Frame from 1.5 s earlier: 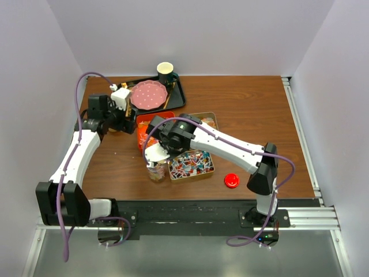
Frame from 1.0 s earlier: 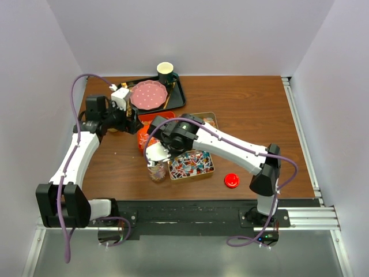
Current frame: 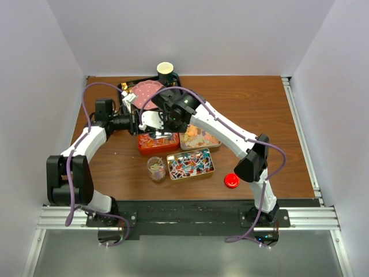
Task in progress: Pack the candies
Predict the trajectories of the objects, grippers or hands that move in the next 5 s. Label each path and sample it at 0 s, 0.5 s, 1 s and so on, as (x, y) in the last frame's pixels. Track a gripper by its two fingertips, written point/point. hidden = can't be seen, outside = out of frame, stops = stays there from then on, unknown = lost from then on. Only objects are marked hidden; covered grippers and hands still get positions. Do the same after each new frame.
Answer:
metal scoop: (164, 136) (179, 136) (194, 136) (209, 136) (207, 134) (205, 132) (202, 130) (194, 128) (188, 126) (185, 125) (182, 125)
orange candy tin: (157, 133) (157, 133) (157, 133) (157, 133) (157, 133) (157, 133) (157, 133) (156, 135) (154, 137) (152, 137) (150, 138)
gold tin of gummies: (199, 131) (199, 131) (199, 131) (199, 131) (199, 130) (198, 130) (198, 129) (195, 128) (192, 128) (189, 125) (187, 125)
robot's left gripper: (154, 130)/(154, 130) (150, 123)/(158, 129) (158, 131)/(168, 139) (159, 131)/(169, 138) (159, 131)/(169, 138) (160, 132)/(170, 138) (163, 133)/(174, 141) (166, 136)/(176, 144) (162, 141)/(171, 143) (162, 139)/(167, 137) (161, 139)/(167, 136)
robot's right gripper: (178, 130)/(177, 129) (197, 123)/(197, 122) (218, 129)/(219, 128) (220, 136)/(221, 135) (217, 135)/(217, 133) (217, 133)/(218, 132) (213, 131)/(213, 130) (204, 129)/(204, 128) (198, 129)/(199, 128) (196, 127)/(197, 126) (190, 123)/(191, 122)

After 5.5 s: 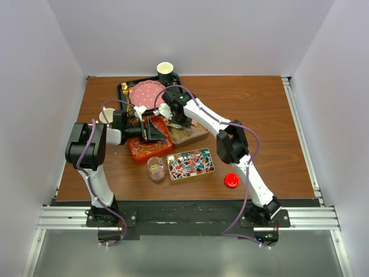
metal scoop: (178, 125) (177, 122) (177, 120) (177, 125) (166, 151) (161, 157) (161, 159) hidden (174, 133) (170, 135) (165, 138)
robot's left gripper: (160, 140)/(166, 137) (157, 140)/(163, 137) (154, 130)/(161, 130) (139, 121)/(152, 124) (121, 123)/(136, 126) (118, 123)/(134, 125) (118, 122)/(134, 124) (118, 121)/(134, 123) (135, 124)/(135, 124) (143, 129)/(143, 129) (144, 135)/(144, 135)
robot's right gripper: (189, 126)/(189, 125) (190, 132)/(190, 131) (193, 125)/(193, 124) (196, 126)/(196, 125) (186, 140)/(186, 139) (184, 139)/(183, 137) (185, 138)/(184, 137) (184, 138)/(183, 137) (189, 133)/(188, 132) (177, 131)/(177, 130) (180, 135)/(180, 133)

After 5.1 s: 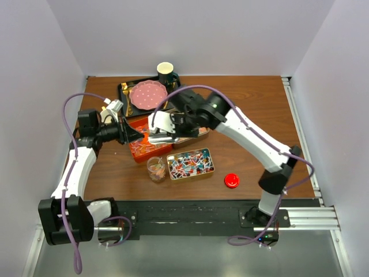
metal scoop: (164, 138) (200, 148) (199, 148) (195, 154) hidden hidden (186, 173) (185, 173) (185, 173) (183, 171) (181, 167)
robot's left gripper: (143, 135)/(144, 135) (133, 132)/(144, 142) (133, 152)/(138, 171) (144, 162)/(146, 181) (144, 158)/(146, 178) (143, 156)/(147, 176) (143, 156)/(147, 175) (143, 154)/(147, 173) (141, 148)/(147, 167) (138, 145)/(145, 164) (135, 139)/(144, 158)
robot's right gripper: (183, 135)/(183, 133) (215, 141)/(215, 139) (219, 135)/(219, 134) (219, 137)/(218, 136) (217, 138)/(216, 137) (212, 149)/(211, 148) (209, 158)/(209, 157) (205, 165)/(205, 164) (198, 167)/(198, 166) (195, 172)/(195, 171) (195, 167)/(195, 166)

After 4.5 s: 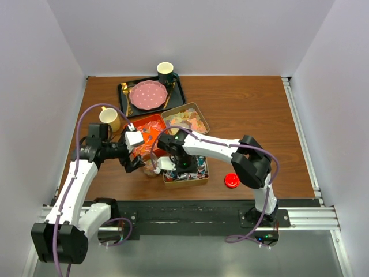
metal scoop: (183, 171) (181, 168) (176, 161) (167, 150) (160, 147) (157, 153) (155, 156) (159, 151) (171, 134) (206, 126) (238, 120)
robot's left gripper: (138, 145)/(145, 164) (135, 139)/(144, 158) (132, 137)/(142, 153) (122, 134)/(137, 146) (116, 132)/(133, 142) (114, 132)/(132, 142) (114, 132)/(132, 141) (115, 130)/(133, 139) (122, 131)/(137, 142) (134, 152)/(139, 171) (148, 163)/(147, 179)
robot's right gripper: (195, 172)/(195, 171) (195, 167)/(195, 166) (198, 169)/(198, 168) (188, 144)/(188, 143) (180, 138)/(180, 137) (179, 135)/(179, 134) (179, 133)/(178, 131) (178, 132)/(177, 131) (191, 127)/(191, 126) (245, 126)/(246, 125) (246, 132)/(247, 131)

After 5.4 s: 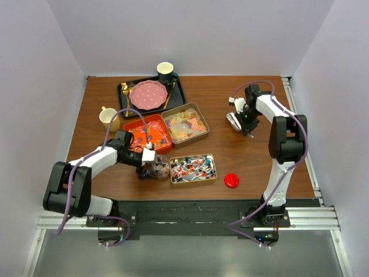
clear glass jar: (161, 167) (165, 167) (166, 166) (166, 165) (170, 166) (173, 164) stops
gold tin of lollipops: (193, 170) (197, 169) (198, 169) (198, 169) (200, 160) (202, 147) stops
robot's left gripper: (160, 161)/(159, 177) (165, 161)/(163, 175) (165, 161)/(163, 176) (166, 160)/(163, 175) (170, 160)/(167, 175) (174, 158)/(170, 172) (170, 156)/(167, 174) (167, 154)/(164, 172) stops
robot's right gripper: (245, 135)/(246, 134) (238, 133)/(251, 125) (202, 150)/(207, 136) (202, 158)/(202, 142) (201, 146)/(204, 130) (210, 131)/(217, 117) (208, 126)/(216, 110) (230, 169)/(224, 151) (237, 184)/(223, 168) (237, 186)/(224, 172) (235, 184)/(225, 174)

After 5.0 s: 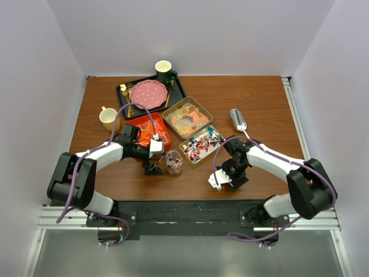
clear glass jar: (174, 163) (174, 163) (174, 163) (174, 163) (175, 164) (176, 161) (178, 157) stops
red jar lid: hidden hidden (181, 150) (175, 158) (175, 158) (175, 158) hidden hidden (179, 147) (177, 148) (176, 149)
robot's left gripper: (165, 154)/(164, 172) (164, 154)/(163, 171) (154, 156)/(155, 174) (152, 158)/(154, 177) (151, 159)/(153, 179) (151, 160)/(153, 179) (153, 161)/(154, 180) (154, 157)/(156, 176) (155, 156)/(156, 174) stops
robot's right gripper: (235, 185)/(225, 174) (218, 156)/(212, 143) (186, 154)/(180, 141) (177, 164)/(169, 152) (177, 162)/(170, 150) (178, 161)/(172, 149) (181, 154)/(178, 141) (179, 149)/(177, 136) (180, 153)/(177, 141) stops

